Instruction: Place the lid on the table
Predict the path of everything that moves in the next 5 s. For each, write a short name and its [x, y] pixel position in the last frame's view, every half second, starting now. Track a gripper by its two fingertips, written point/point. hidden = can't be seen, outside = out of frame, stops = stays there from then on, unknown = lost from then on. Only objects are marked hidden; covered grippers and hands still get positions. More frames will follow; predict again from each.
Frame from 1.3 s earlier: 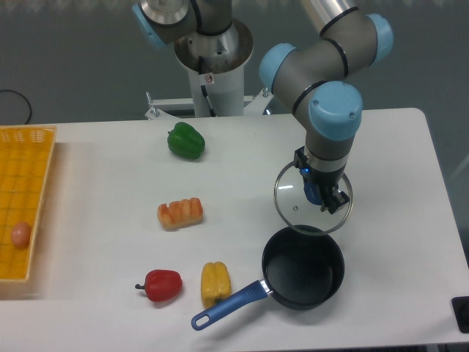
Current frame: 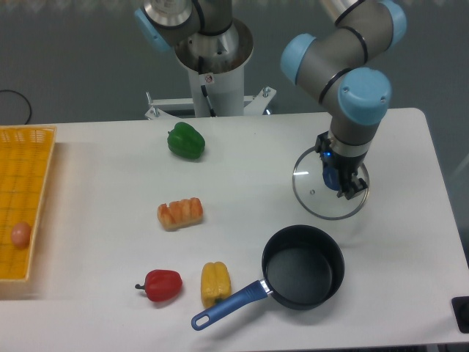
glass lid with blue knob: [331, 183] [341, 189] [350, 198] [360, 201] [365, 209] [370, 217] [373, 223] [374, 226] [374, 228] [374, 232] [374, 234]
gripper: [341, 194]/[327, 172] [350, 200]/[337, 178] [358, 210]/[345, 188] [370, 210]/[357, 189] [373, 219]/[361, 198] [380, 229]/[367, 207] [383, 234]/[370, 212] [383, 237]/[371, 215] [383, 238]/[371, 217] stops

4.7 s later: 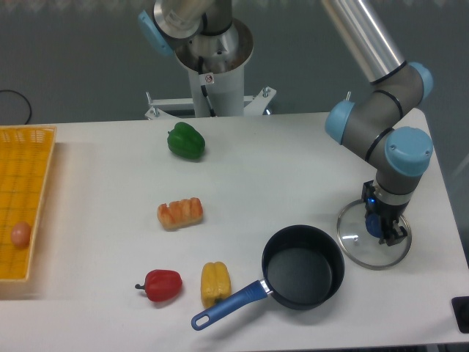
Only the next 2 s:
gripper: [384, 240]/[370, 217] [384, 241]/[369, 215] [388, 238]/[368, 206] [378, 208]/[355, 179] [334, 199]/[316, 166]

